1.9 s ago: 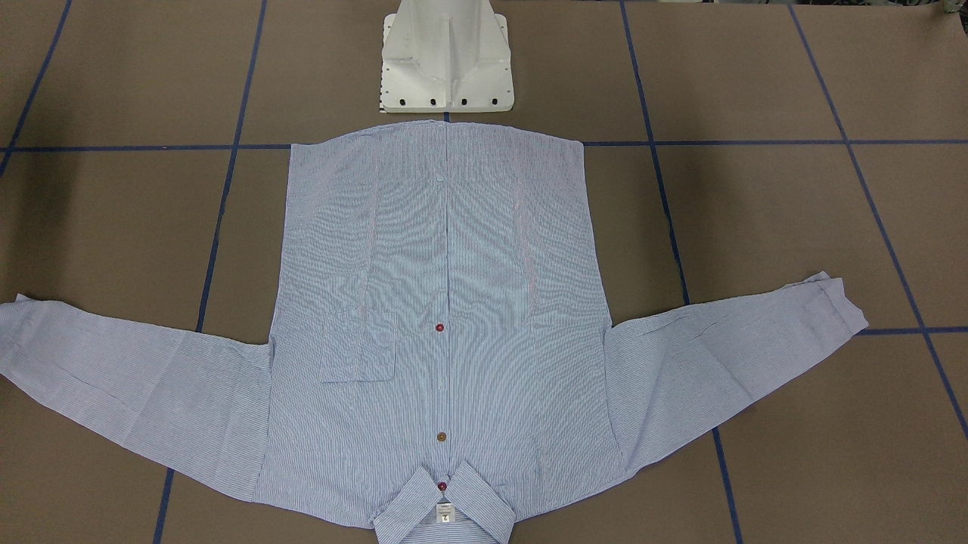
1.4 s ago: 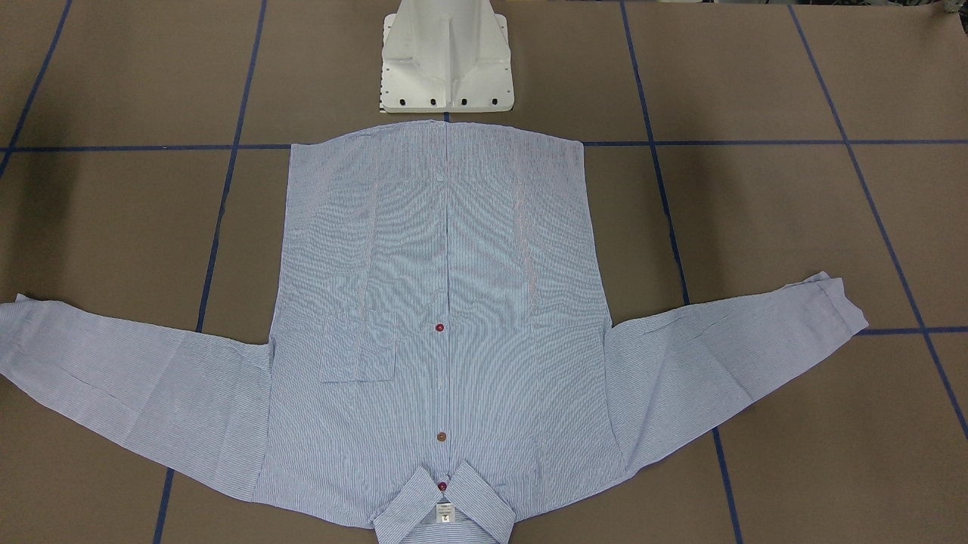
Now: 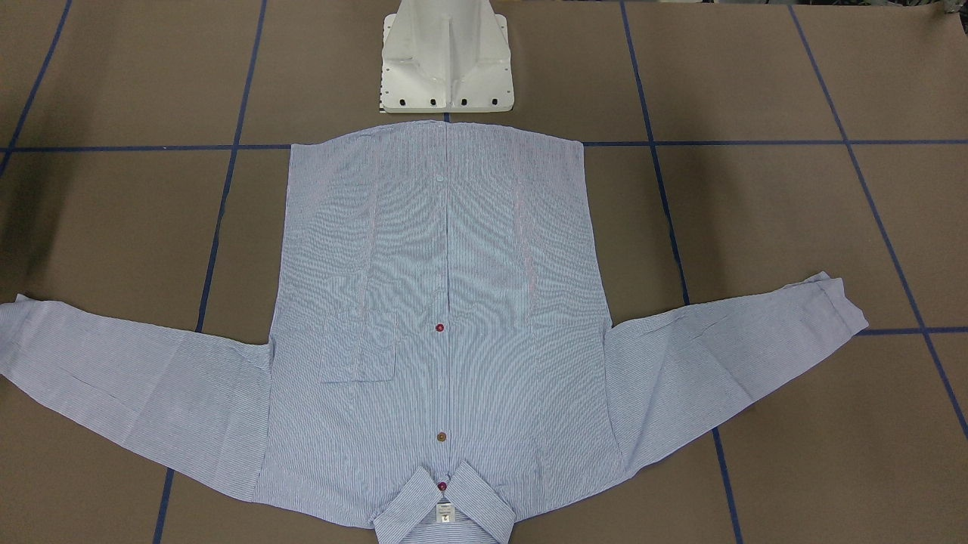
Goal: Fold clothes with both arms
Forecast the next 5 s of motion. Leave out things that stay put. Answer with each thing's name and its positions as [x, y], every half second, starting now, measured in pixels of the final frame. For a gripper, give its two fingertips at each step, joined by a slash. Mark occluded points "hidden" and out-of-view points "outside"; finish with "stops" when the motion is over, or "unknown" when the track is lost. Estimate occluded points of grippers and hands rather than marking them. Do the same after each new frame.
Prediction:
robot's right gripper: outside outside [19, 342]/outside [22, 343]/outside [12, 347]/outside [2, 356]/outside stops

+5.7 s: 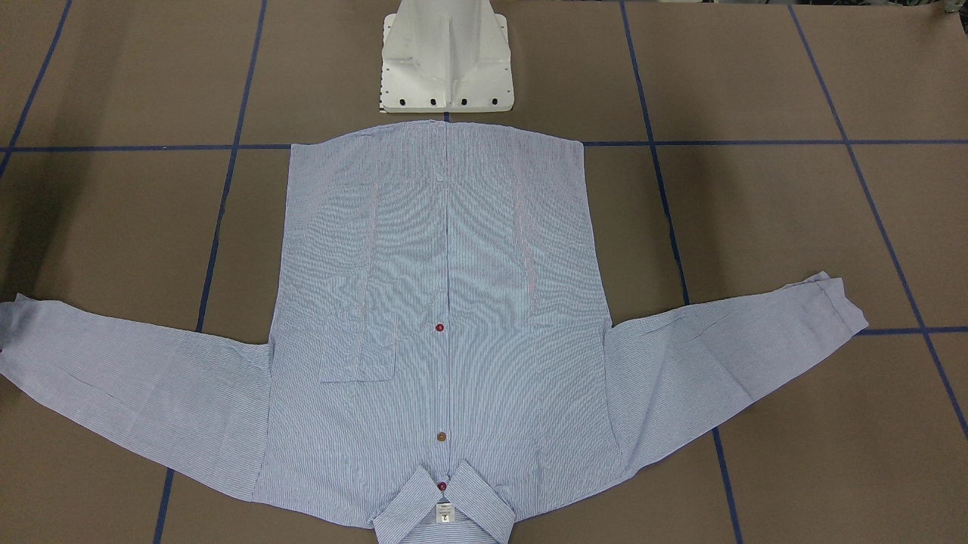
light blue striped shirt: [436, 342] [434, 341] [437, 340] [452, 340] [466, 340] [474, 339] stops
robot's right gripper: outside outside [16, 349]/[14, 348] [71, 332]/[68, 332] [267, 333]/[265, 333] [427, 354]/[425, 353] [484, 344]/[481, 344] [515, 344]/[513, 344] [523, 352]/[520, 352] [539, 366]/[524, 364] [581, 364]/[517, 356]

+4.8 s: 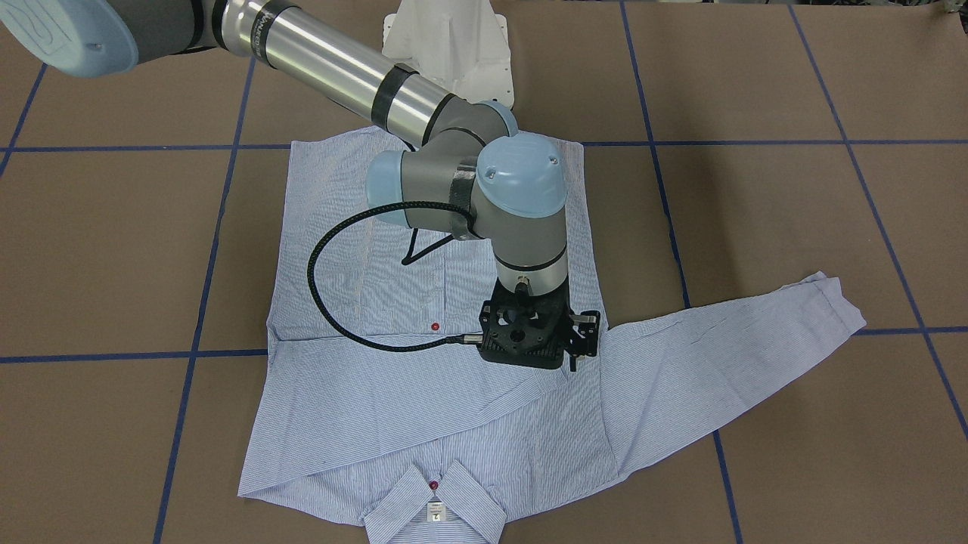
robot's left gripper: outside outside/[949, 269] [925, 321]/[874, 308] [882, 333]/[834, 323] [873, 337]/[830, 329] [867, 334]/[835, 329] [871, 325]/[840, 320] [870, 319]/[843, 315] [865, 319]/[845, 316] [859, 318]/[850, 317] [854, 318]/[854, 318]
robot's right gripper: [569, 367]/[520, 361] [581, 360]/[517, 352] [550, 358]/[487, 351] [512, 361]/[450, 354] [504, 361]/[444, 354] stops

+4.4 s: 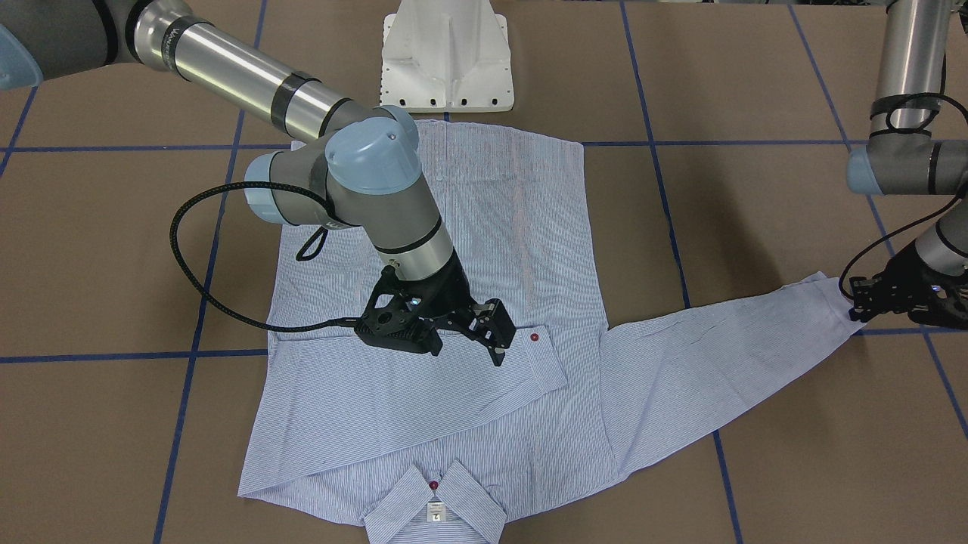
light blue striped shirt: [481, 337] [480, 337] [479, 337] [467, 337] [456, 337] [450, 335] [444, 334] stops
robot's left gripper: [859, 318]/[849, 317] [854, 318]/[854, 318] [834, 308]/[833, 308] [773, 302]/[773, 302] [596, 280]/[595, 280] [429, 310]/[429, 310] [366, 325]/[365, 326] [343, 320]/[343, 320] [334, 329]/[334, 329] [332, 331]/[304, 336] [377, 293]/[321, 296]
robot's right gripper: [499, 361]/[441, 352] [498, 360]/[440, 351] [477, 357]/[420, 349] [331, 355]/[278, 348] [166, 353]/[115, 349] [68, 335]/[15, 334] [55, 326]/[2, 326] [54, 326]/[2, 325] [54, 325]/[2, 324] [74, 322]/[24, 321] [200, 299]/[160, 299]

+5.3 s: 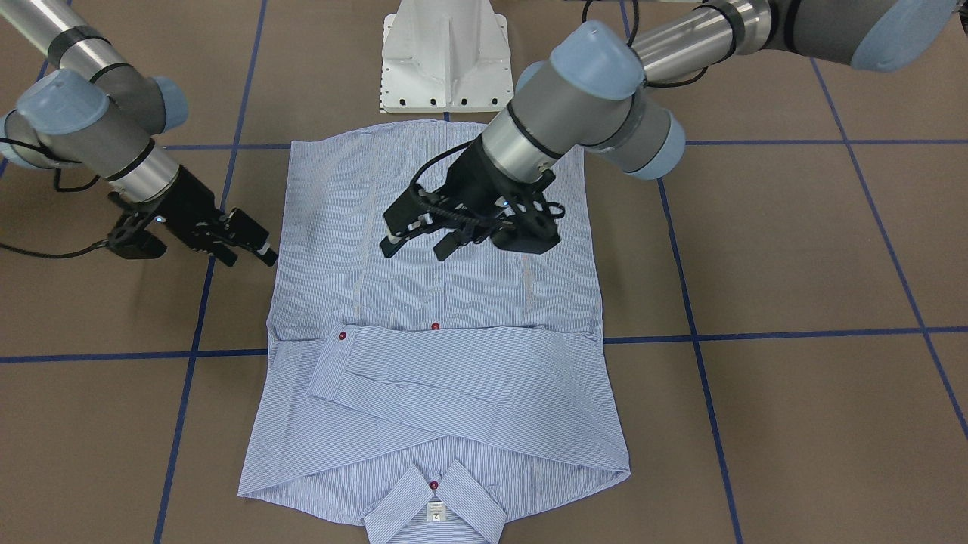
robot's left gripper: [430, 260]/[381, 256] [495, 199]/[454, 183] [557, 171]/[521, 146] [576, 162]/[541, 136] [580, 162]/[544, 136] [579, 162]/[543, 136] [578, 162]/[541, 136] [576, 163]/[540, 137] [576, 163]/[540, 136] [578, 166]/[542, 140] [578, 169]/[541, 144]
robot's right gripper: [271, 265]/[234, 265] [348, 173]/[312, 171] [343, 145]/[310, 139] [328, 140]/[295, 131] [329, 146]/[295, 135] [320, 156]/[289, 144] [315, 159]/[288, 148] [311, 158]/[288, 149] [310, 156]/[288, 147] [311, 155]/[290, 146] [307, 150]/[297, 146]

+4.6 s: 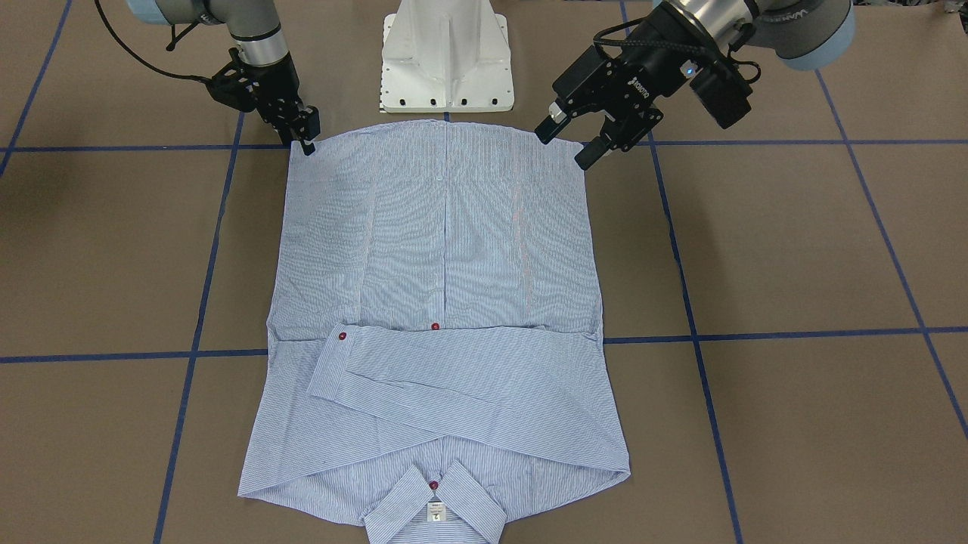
robot's left gripper: [578, 166]/[542, 140] [578, 169]/[542, 145] [578, 170]/[542, 146] [585, 164]/[544, 150] [597, 126]/[555, 124] [595, 114]/[557, 113] [595, 126]/[561, 129] [591, 142]/[563, 145] stops
robot's right gripper: [311, 155]/[290, 146] [306, 149]/[299, 146] [301, 146]/[300, 145] [302, 138]/[301, 138] [300, 124]/[299, 123] stops

